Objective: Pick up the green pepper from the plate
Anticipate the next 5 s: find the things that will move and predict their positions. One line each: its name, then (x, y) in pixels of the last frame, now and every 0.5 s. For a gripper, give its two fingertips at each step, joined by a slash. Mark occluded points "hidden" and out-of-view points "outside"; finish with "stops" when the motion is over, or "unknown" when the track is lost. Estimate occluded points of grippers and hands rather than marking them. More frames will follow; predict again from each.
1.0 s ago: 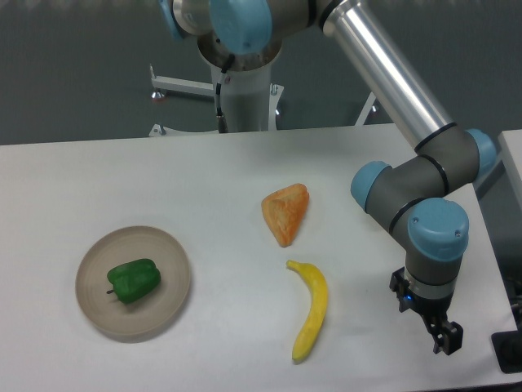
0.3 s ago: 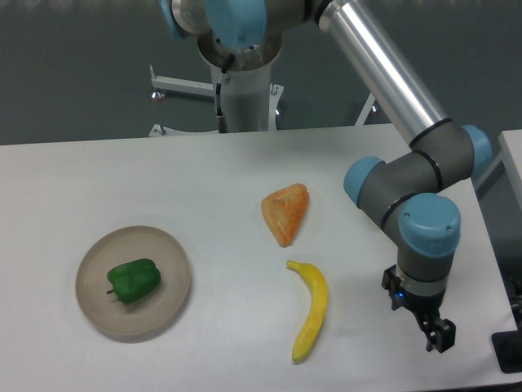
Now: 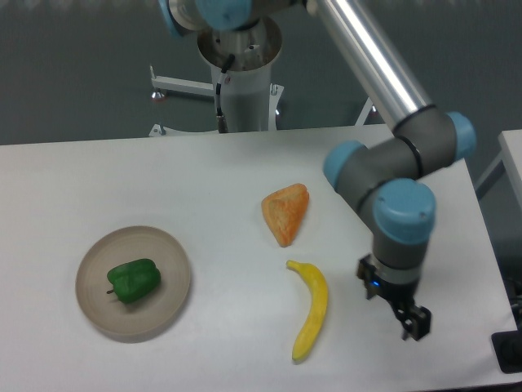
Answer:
green bell pepper: (134, 281) (134, 281) (134, 281) (134, 281) (134, 281) (134, 281) (134, 281) (134, 281) (133, 282) (131, 283) (189, 274)
gripper: (411, 338)/(379, 300) (321, 302)/(279, 274) (227, 283)/(193, 253) (180, 283)/(154, 249) (161, 285)/(137, 252) (156, 285)/(132, 252) (153, 286)/(129, 253) (153, 288)/(128, 256) (148, 291)/(128, 266) (143, 288)/(129, 269) (184, 285)/(168, 266)

